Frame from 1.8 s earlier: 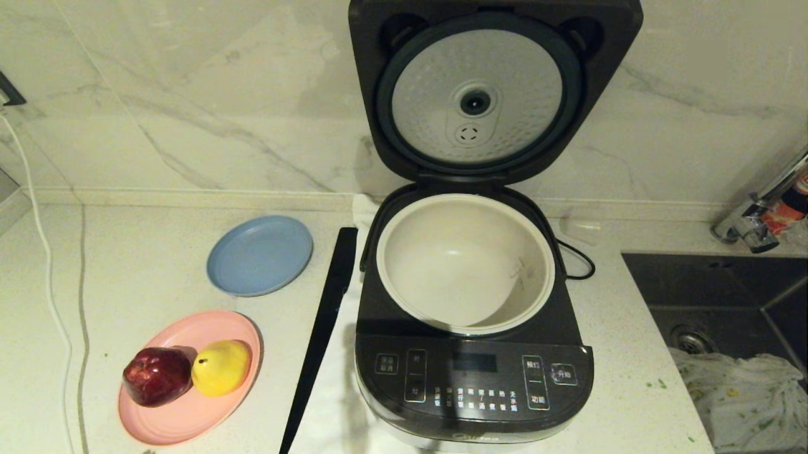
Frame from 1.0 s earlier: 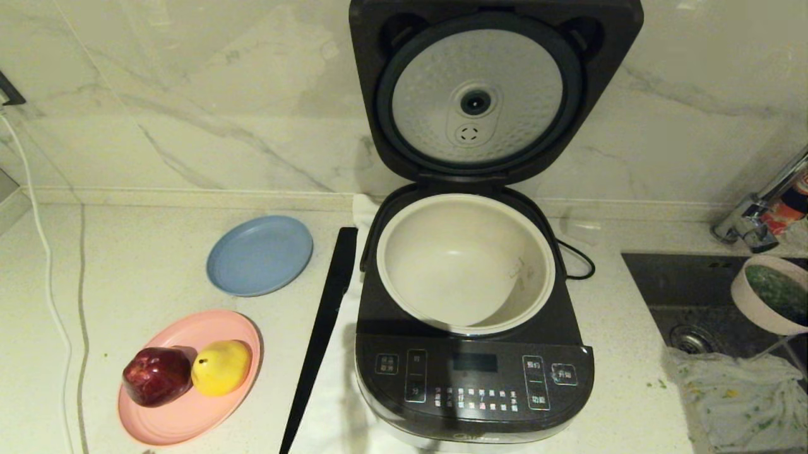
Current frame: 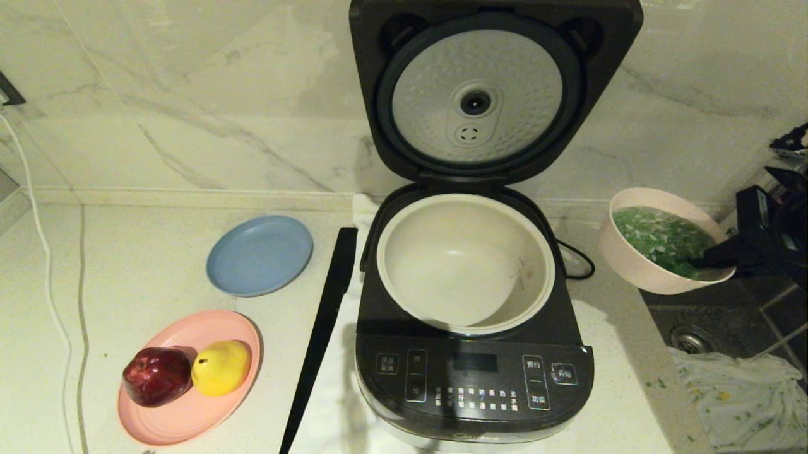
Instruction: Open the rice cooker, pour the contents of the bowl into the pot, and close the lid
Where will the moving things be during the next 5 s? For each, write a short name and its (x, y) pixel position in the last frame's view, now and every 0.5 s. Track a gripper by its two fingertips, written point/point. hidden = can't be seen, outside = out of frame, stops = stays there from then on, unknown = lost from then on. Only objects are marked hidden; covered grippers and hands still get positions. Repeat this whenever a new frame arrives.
pink bowl: (665, 242) (596, 228) (526, 213) (482, 221) (463, 230) (462, 229) (466, 221) (477, 195) (481, 182) (477, 184) (471, 189)
black robot gripper: (689, 262)/(697, 272) (620, 243)/(628, 253) (550, 224)/(559, 233) (504, 232)/(513, 240) (485, 240)/(494, 248) (481, 236)/(491, 243) (485, 231)/(495, 236) (494, 215)/(504, 218) (495, 204)/(506, 205) (490, 206)/(502, 206) (484, 211)/(496, 209)

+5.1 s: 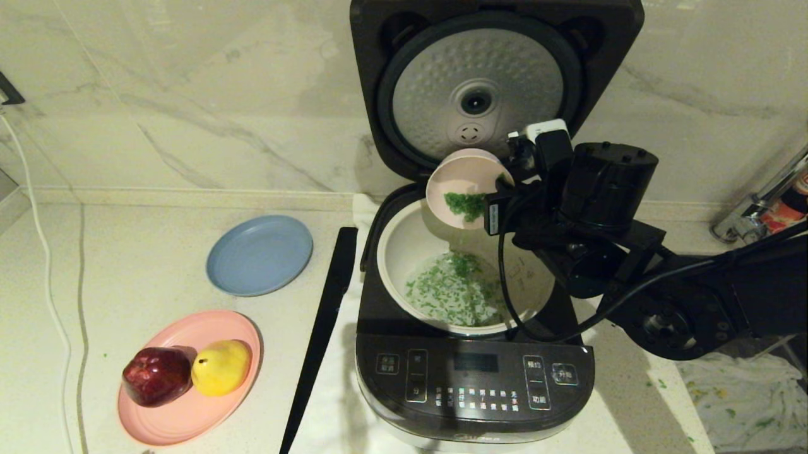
pink bowl: (470, 189) (467, 192) (468, 192) (473, 177) (477, 161) (522, 173) (602, 230) (698, 299) (769, 323) hidden hidden
black robot gripper: (484, 212)/(495, 209) (481, 217)/(492, 214) (481, 216)/(492, 213) (490, 195)/(502, 196) (500, 175)/(511, 179) (542, 190)/(553, 197) (618, 249)/(631, 257) (712, 324)/(723, 333) (780, 356)/(792, 364) outside outside

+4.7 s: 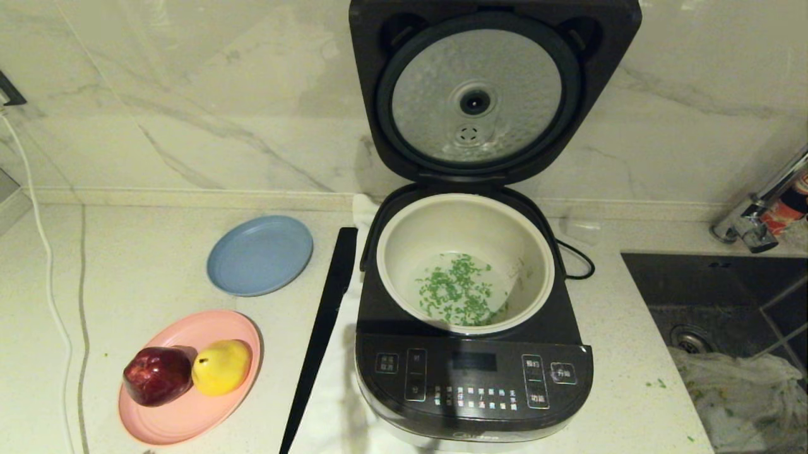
pink bowl: hidden hidden hidden hidden hidden hidden hidden hidden hidden (806, 318) (795, 302)

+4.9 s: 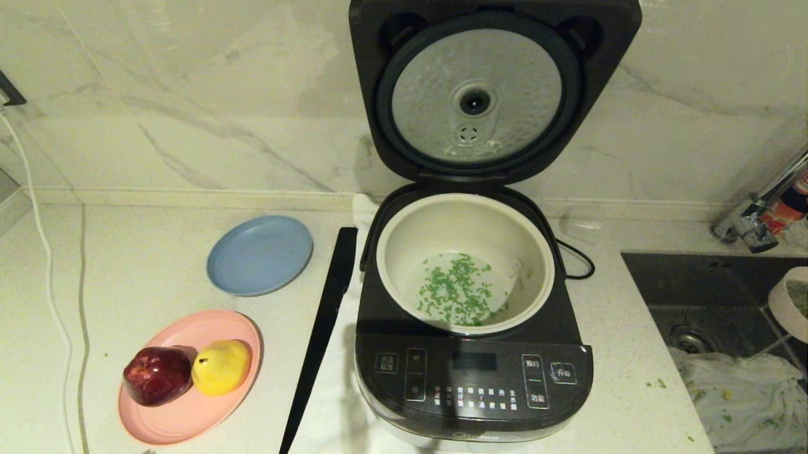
pink bowl: (803, 306) (744, 275) (677, 236) (600, 200) (547, 191) (517, 197) (487, 202) (489, 190) (486, 180) (480, 169) (479, 160)
black robot gripper: outside (758, 301)/(767, 310) (698, 256)/(707, 265) (620, 218)/(630, 227) (567, 209)/(577, 218) (538, 212)/(547, 221) (508, 216)/(516, 223) (508, 201)/(518, 207) (503, 193)/(513, 197) (494, 190)/(505, 191) (491, 185)/(502, 183)

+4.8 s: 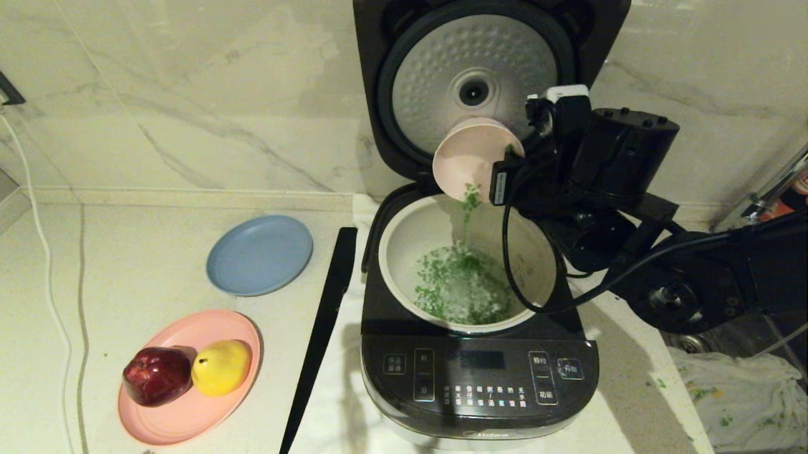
pink bowl: (478, 161) (481, 158) (481, 157) (483, 161) (496, 150) (514, 137) (561, 155) (668, 213) (719, 284) (778, 324) hidden
black robot gripper: (491, 185)/(502, 184) (492, 185)/(502, 182) (492, 186)/(502, 182) (493, 189)/(503, 186) (512, 173)/(523, 173) (536, 155)/(548, 160) (576, 173)/(588, 179) (681, 231)/(694, 238) (732, 304)/(744, 313) outside outside

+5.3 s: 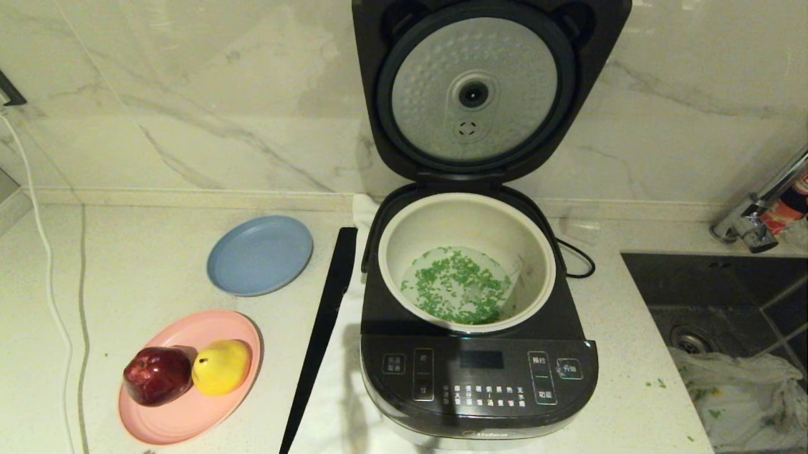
pink bowl: hidden hidden hidden hidden hidden hidden (792, 304) (735, 278) (667, 248) (591, 204) (525, 202)
black robot gripper: outside outside outside outside outside outside (790, 322)/(799, 330) (748, 305)/(757, 313) (684, 270)/(693, 278) (611, 222)/(620, 230) (546, 218)/(556, 226)

